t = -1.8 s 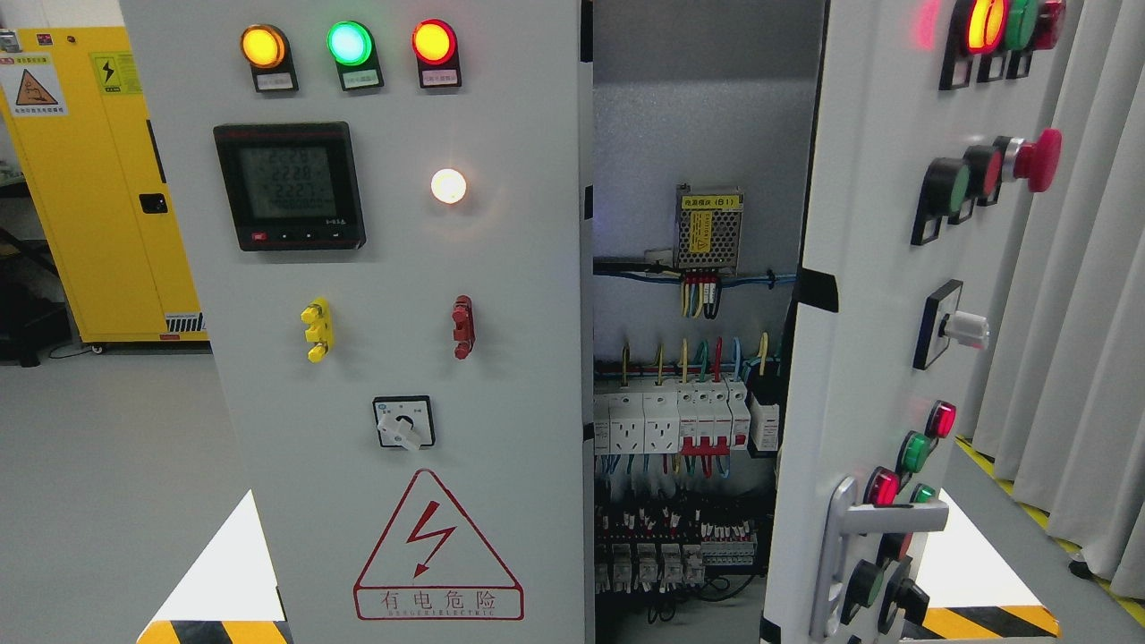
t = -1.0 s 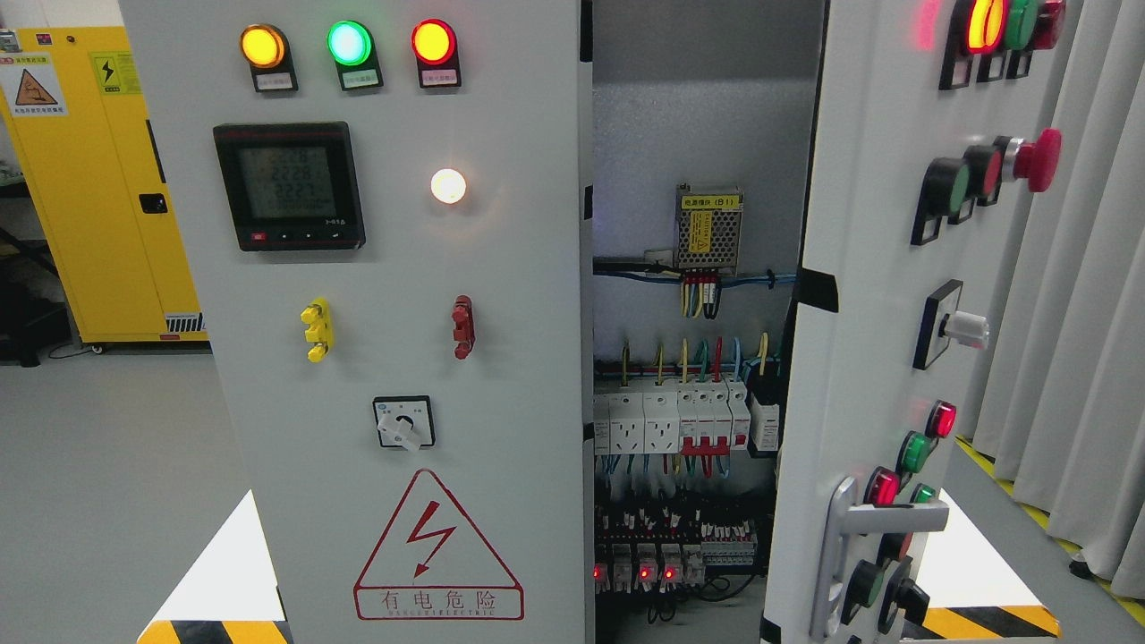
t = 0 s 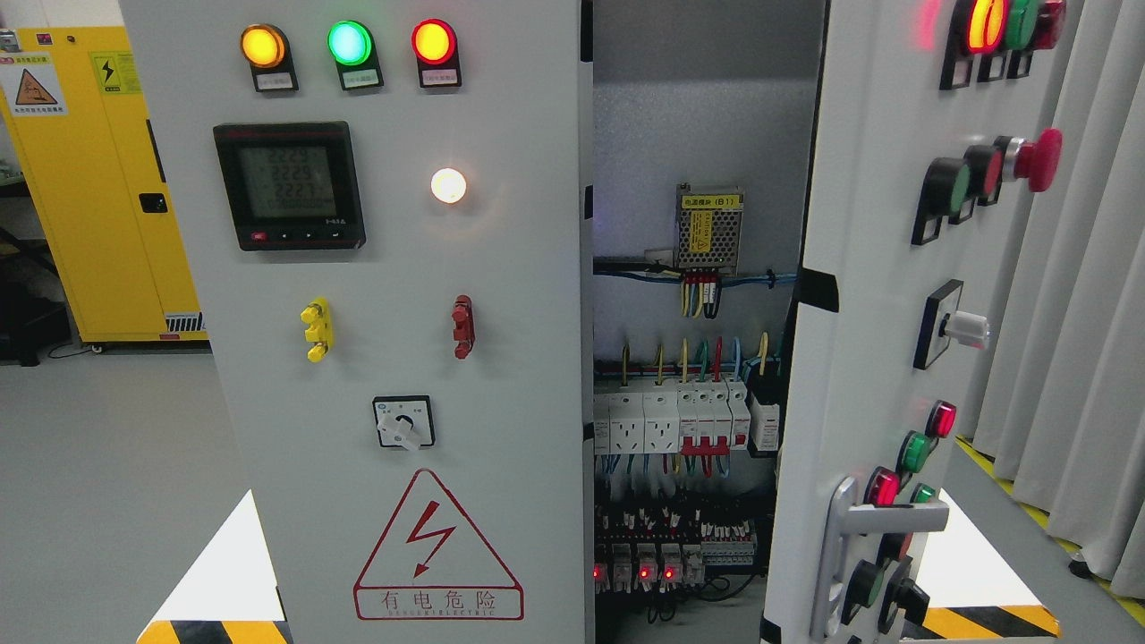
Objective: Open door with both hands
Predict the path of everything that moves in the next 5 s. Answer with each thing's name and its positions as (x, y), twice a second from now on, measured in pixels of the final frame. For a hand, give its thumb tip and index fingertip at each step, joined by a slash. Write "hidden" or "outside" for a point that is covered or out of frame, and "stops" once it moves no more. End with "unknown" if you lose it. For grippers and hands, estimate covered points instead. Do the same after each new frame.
grey cabinet door with buttons and handle: (900, 304) (900, 304) (900, 304) (900, 304) (900, 304) (900, 304) (902, 304) (908, 305) (936, 309) (988, 317) (1029, 323)
left robot hand: outside outside (272, 456)/(474, 463) (316, 373)/(523, 399) (403, 287)/(611, 336) (526, 262)/(710, 318) (640, 248)/(792, 307) (713, 223)/(839, 287) (771, 212)/(896, 278) (829, 217)/(978, 290) (911, 238)/(1069, 311)

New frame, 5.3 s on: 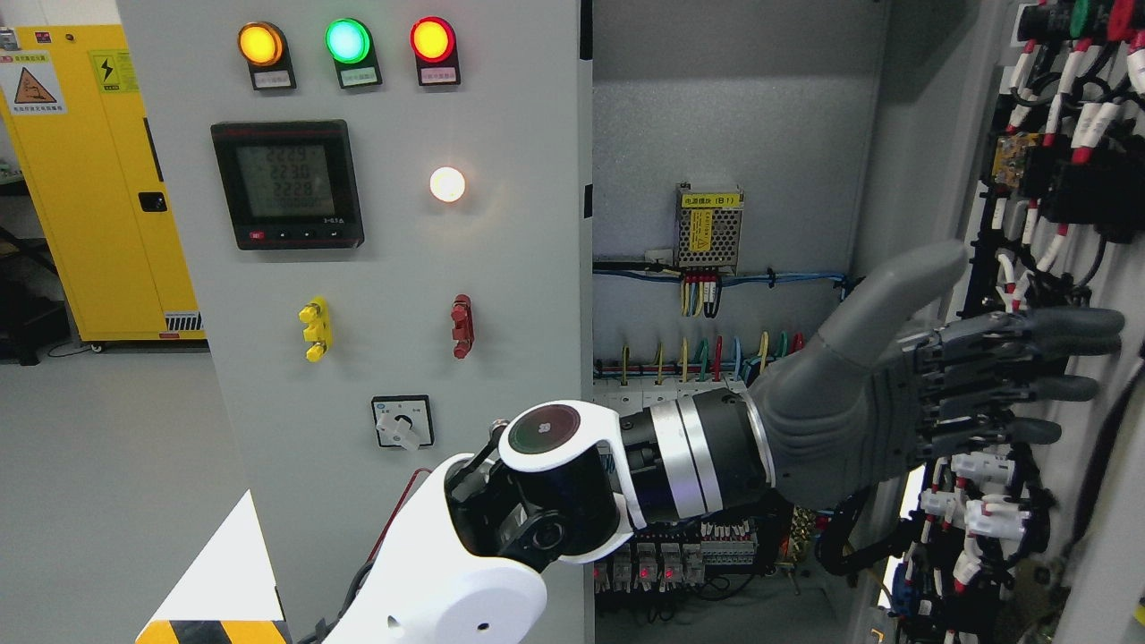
grey cabinet door with buttons and handle: (1050, 327) (1059, 332) (1067, 337) (1072, 340) stops
left robot hand: (962, 252)/(1122, 322) (1064, 280)/(1135, 354) (1143, 310)/(1143, 388) (1143, 341)/(1143, 427) (1143, 346)/(1143, 435) (1143, 352)/(1143, 442) (1143, 347)/(1143, 433) (1079, 317)/(1143, 378) (776, 476)/(891, 496) outside outside

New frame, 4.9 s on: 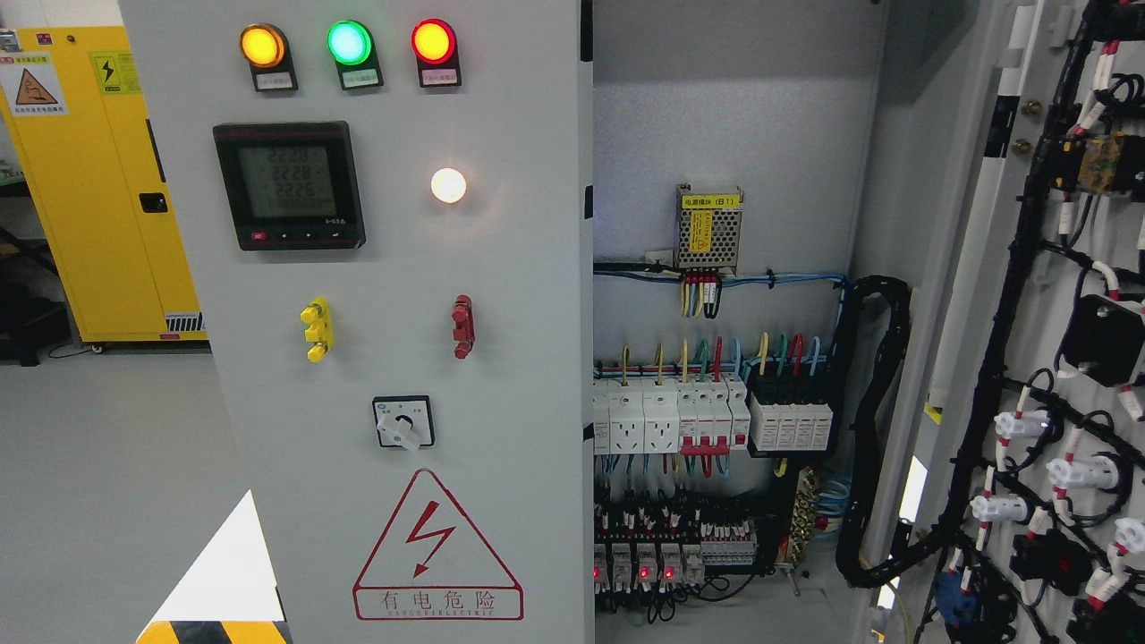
right robot hand: outside outside outside outside outside outside outside (742, 642)/(709, 637) (707, 545)/(678, 474) (671, 430)/(649, 380) (654, 360)/(634, 327)

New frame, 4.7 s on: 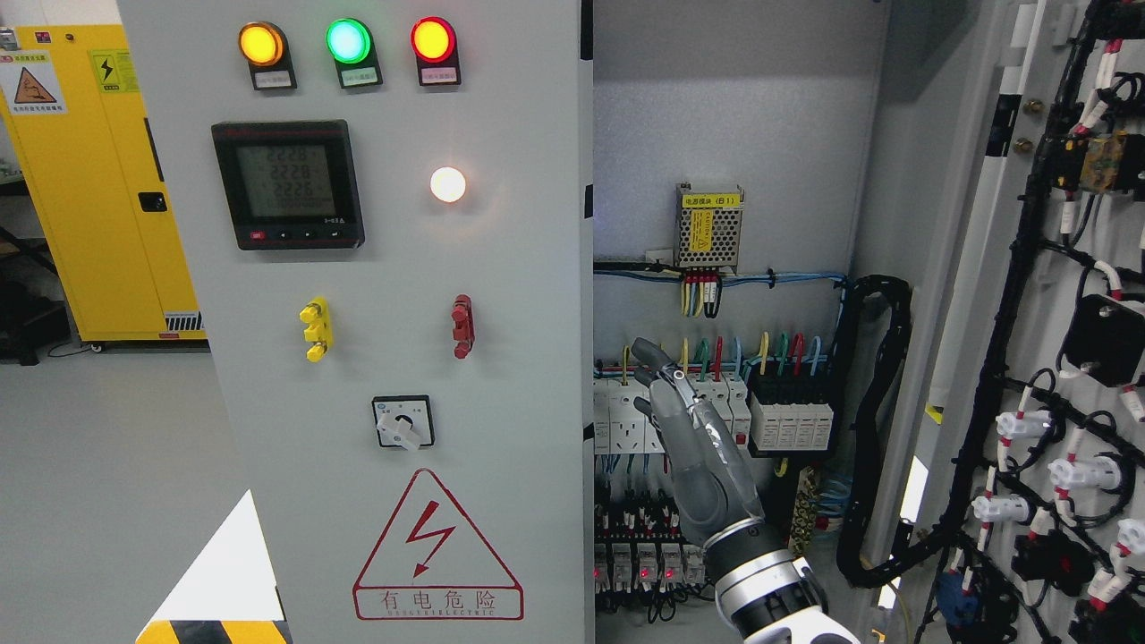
right robot hand: (657, 383)/(637, 342) (652, 344)/(632, 316) (649, 317)/(625, 299) (647, 309)/(613, 295) (644, 300)/(602, 291) (640, 299)/(588, 291) (636, 292)/(580, 289) (632, 284)/(574, 286) (628, 276)/(567, 283) (624, 270)/(562, 279) (626, 270)/(558, 279)

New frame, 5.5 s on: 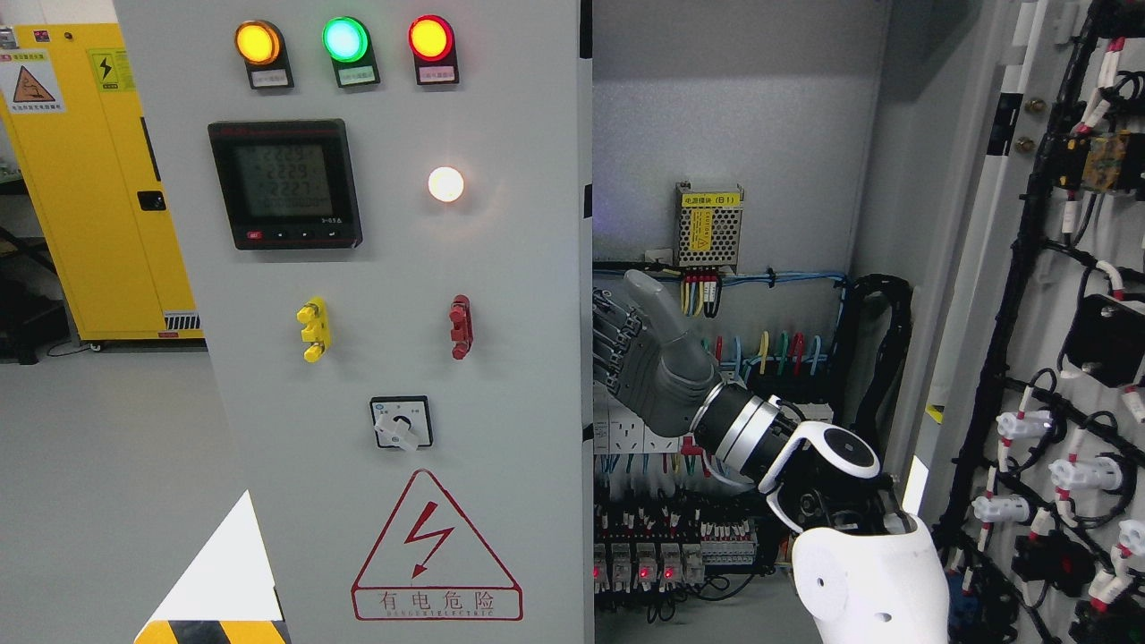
grey cabinet door with meter and warning sign: (388, 304) (386, 305) (370, 307) (332, 308) (194, 323) (106, 343) stops
right robot hand: (630, 274)/(555, 283) (626, 275)/(549, 284) (627, 275)/(545, 283) (632, 276)/(541, 283) (613, 329)/(519, 334) (559, 420)/(466, 425) (442, 522)/(352, 523) outside outside outside outside

